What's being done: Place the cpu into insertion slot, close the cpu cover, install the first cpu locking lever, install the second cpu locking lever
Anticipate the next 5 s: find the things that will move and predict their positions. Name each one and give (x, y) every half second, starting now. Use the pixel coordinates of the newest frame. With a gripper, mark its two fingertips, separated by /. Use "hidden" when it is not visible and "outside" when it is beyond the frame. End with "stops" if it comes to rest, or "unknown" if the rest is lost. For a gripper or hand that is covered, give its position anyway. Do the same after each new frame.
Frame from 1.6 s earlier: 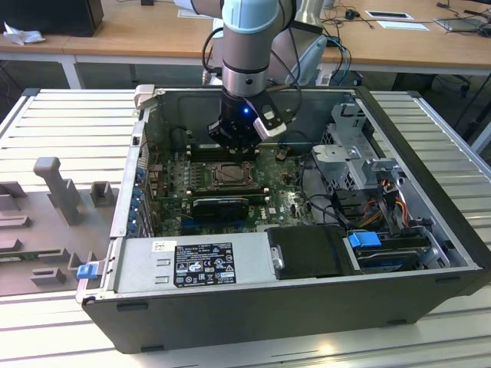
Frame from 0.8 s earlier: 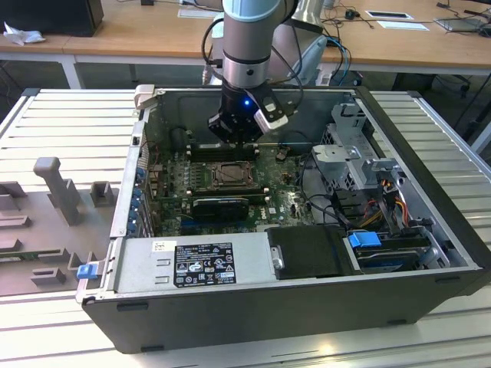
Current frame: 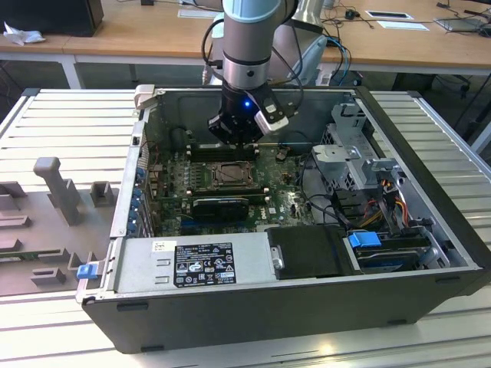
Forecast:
gripper: (239, 157)/(238, 157) (239, 157)/(238, 157) (239, 159)/(239, 159) (239, 159)/(239, 159) (239, 155)/(239, 155) (240, 148)/(240, 148) (240, 146)/(240, 146) (240, 149)/(240, 149) (241, 151)/(241, 151) (241, 155)/(241, 155) (242, 158)/(242, 158)

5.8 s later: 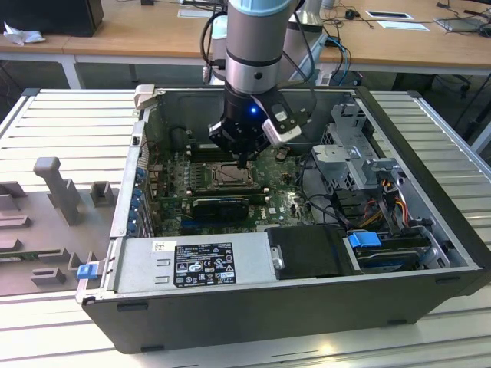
gripper: (242, 167)/(242, 167) (240, 171)/(240, 171) (238, 176)/(237, 176) (225, 177)/(225, 177) (224, 178)/(223, 178) (224, 179)/(223, 179) (222, 181)/(222, 181) (220, 184)/(220, 184) (220, 186)/(219, 186) (219, 188)/(218, 189) (213, 189)/(213, 189)

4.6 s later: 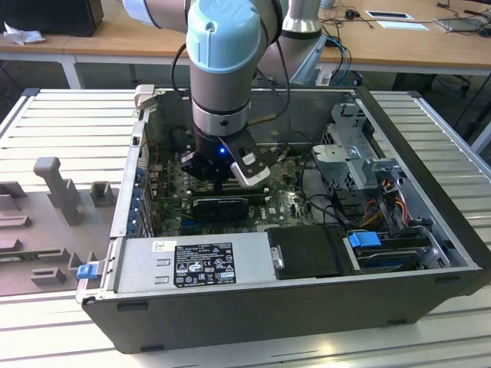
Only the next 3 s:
gripper: (219, 189)/(218, 189) (212, 189)/(212, 189) (212, 189)/(211, 189) (211, 187)/(211, 187) (210, 186)/(209, 187) (210, 187)/(209, 187) (210, 182)/(209, 182)

